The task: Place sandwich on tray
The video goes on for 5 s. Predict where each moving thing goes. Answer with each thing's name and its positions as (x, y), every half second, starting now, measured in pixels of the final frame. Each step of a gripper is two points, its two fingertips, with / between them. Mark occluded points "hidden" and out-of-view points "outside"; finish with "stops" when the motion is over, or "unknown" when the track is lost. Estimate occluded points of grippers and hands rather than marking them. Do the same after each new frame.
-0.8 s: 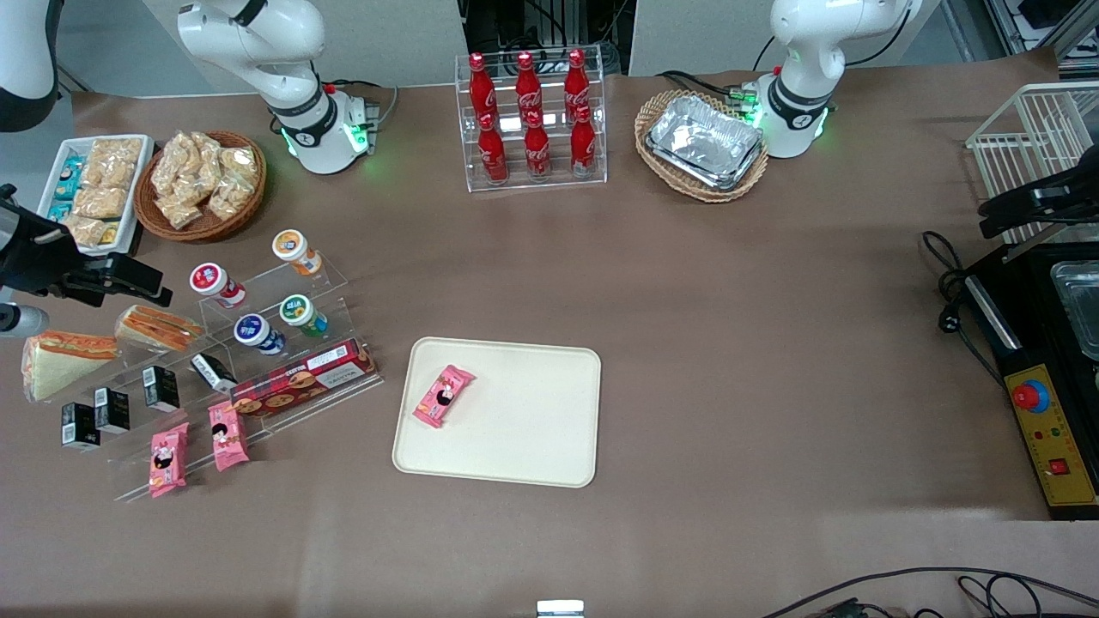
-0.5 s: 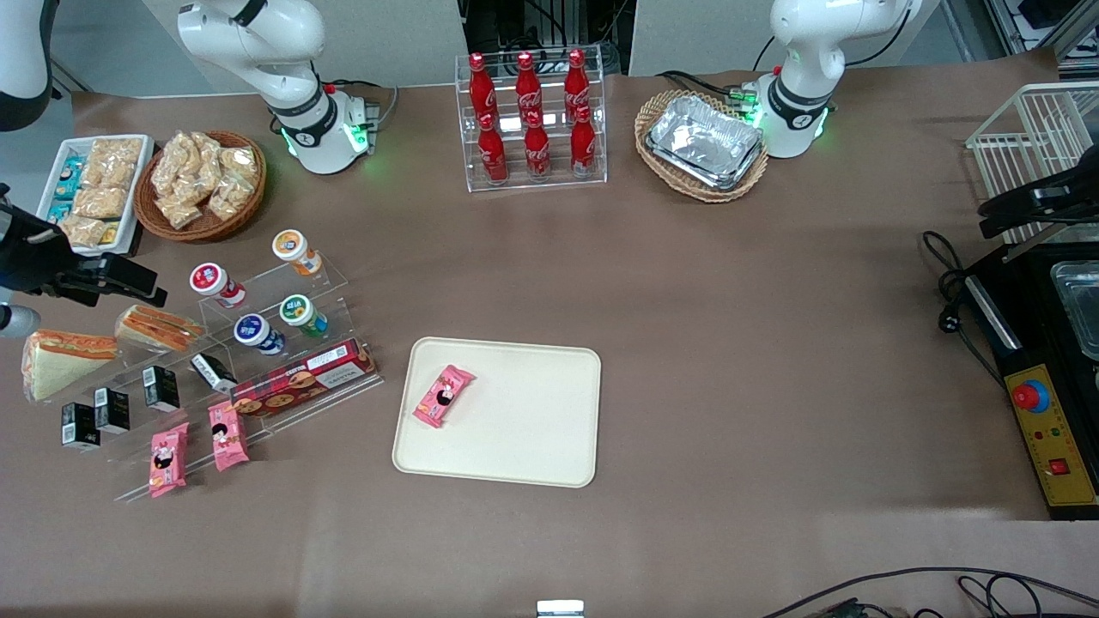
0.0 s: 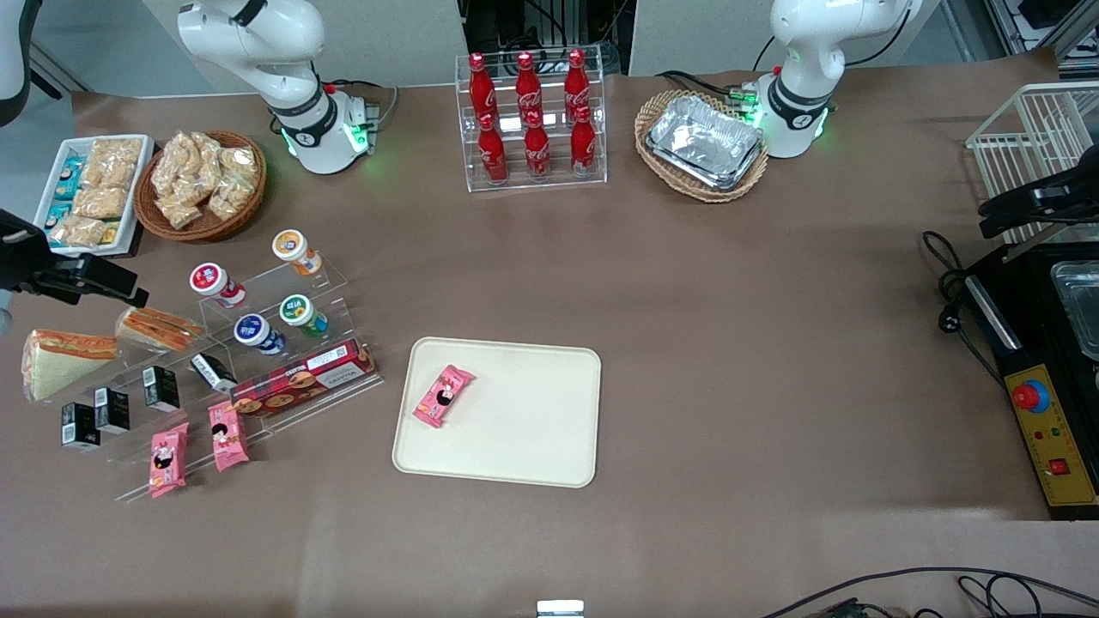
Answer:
wrapped triangular sandwich: (67, 362) (67, 362) (67, 362) (67, 362) (67, 362) (67, 362) (67, 362) (68, 361) (62, 362) (42, 361) (82, 371)
gripper: (85, 298)/(146, 301) (17, 289)/(73, 302) outside/(19, 306) outside/(1, 311) outside (5, 315)/(19, 357) (23, 324)/(35, 366) (36, 327)/(50, 365) (50, 341)/(57, 359) (26, 349)/(29, 358) (46, 355)/(49, 366)

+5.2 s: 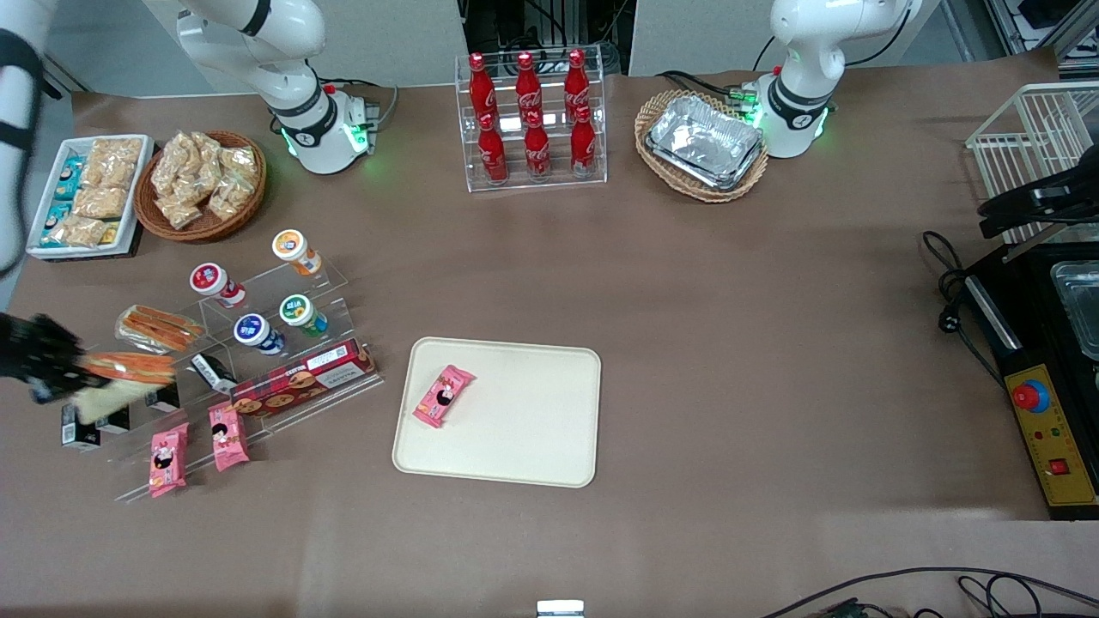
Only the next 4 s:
wrapped triangular sandwich: (122, 381) (277, 385) (409, 398) (485, 413) (490, 419) (495, 425) stops
gripper: (103, 369)/(106, 382) (264, 373)/(266, 389) (406, 387)/(408, 401) (492, 404)/(492, 418) (499, 409)/(500, 431) (493, 404)/(495, 450) (438, 373)/(459, 419) (300, 343)/(349, 375) (178, 323)/(239, 335)

